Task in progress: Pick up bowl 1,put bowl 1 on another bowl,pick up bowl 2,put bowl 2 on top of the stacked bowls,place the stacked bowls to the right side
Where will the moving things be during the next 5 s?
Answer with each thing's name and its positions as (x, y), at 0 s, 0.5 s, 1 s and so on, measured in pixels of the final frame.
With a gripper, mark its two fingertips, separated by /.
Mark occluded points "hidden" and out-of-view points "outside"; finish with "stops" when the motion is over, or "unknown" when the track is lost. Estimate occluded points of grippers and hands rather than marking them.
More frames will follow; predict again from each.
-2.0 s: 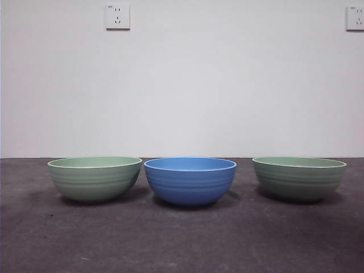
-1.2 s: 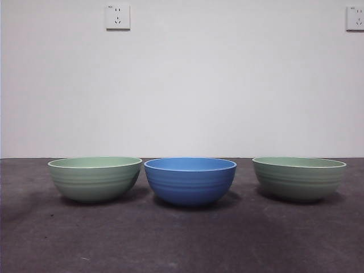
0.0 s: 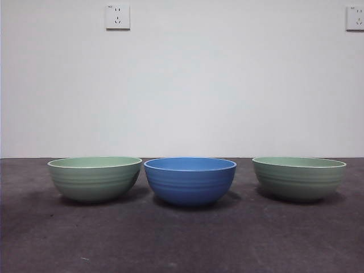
green bowl: (299, 179) (299, 179) (299, 179) (299, 179) (299, 179) (295, 169) (254, 112) (198, 149) (188, 166) (188, 170) (188, 171)
left gripper: outside outside outside outside outside outside outside outside outside (22, 135)/(65, 118) (32, 164)/(74, 155)
right gripper: outside outside (332, 78)/(363, 91) (310, 141)/(363, 154) (320, 169)/(352, 176) (328, 163)/(334, 162) (289, 103)/(294, 102) (231, 141)/(237, 140) (225, 124)/(237, 127) (234, 57)/(258, 66) outside

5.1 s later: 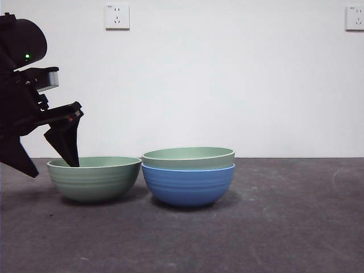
green bowl: (188, 171) (188, 171) (188, 171) (188, 171) (188, 171) (188, 171) (188, 171) (189, 170) (211, 162) (274, 148) (289, 164)
green bowl: (94, 179) (89, 172) (146, 82) (187, 146) (188, 160) (188, 160) (188, 160) (189, 159) (211, 150) (274, 138) (289, 154)
blue bowl: (188, 183) (188, 183) (188, 183) (188, 183) (188, 183) (188, 183) (188, 183) (189, 182) (211, 174) (274, 159) (289, 175)
left gripper: (36, 176)/(77, 171) (53, 168)/(58, 168) (107, 76)/(113, 76) (150, 140)/(156, 140) (143, 153)/(171, 144) (106, 47)/(141, 28) outside outside outside outside outside
right gripper: outside outside outside outside outside (250, 30)/(301, 52) (203, 142)/(244, 153) (218, 164)/(235, 172) (242, 153)/(256, 158) (302, 141)/(316, 145) (314, 158)/(331, 165)

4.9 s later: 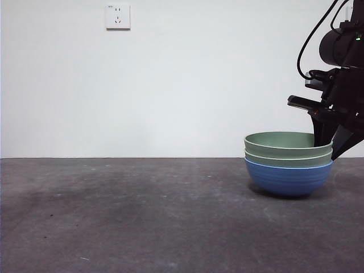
right gripper: (316, 156)/(331, 161) (312, 149)/(335, 159) (313, 129)/(341, 135) outside outside outside outside outside outside outside outside

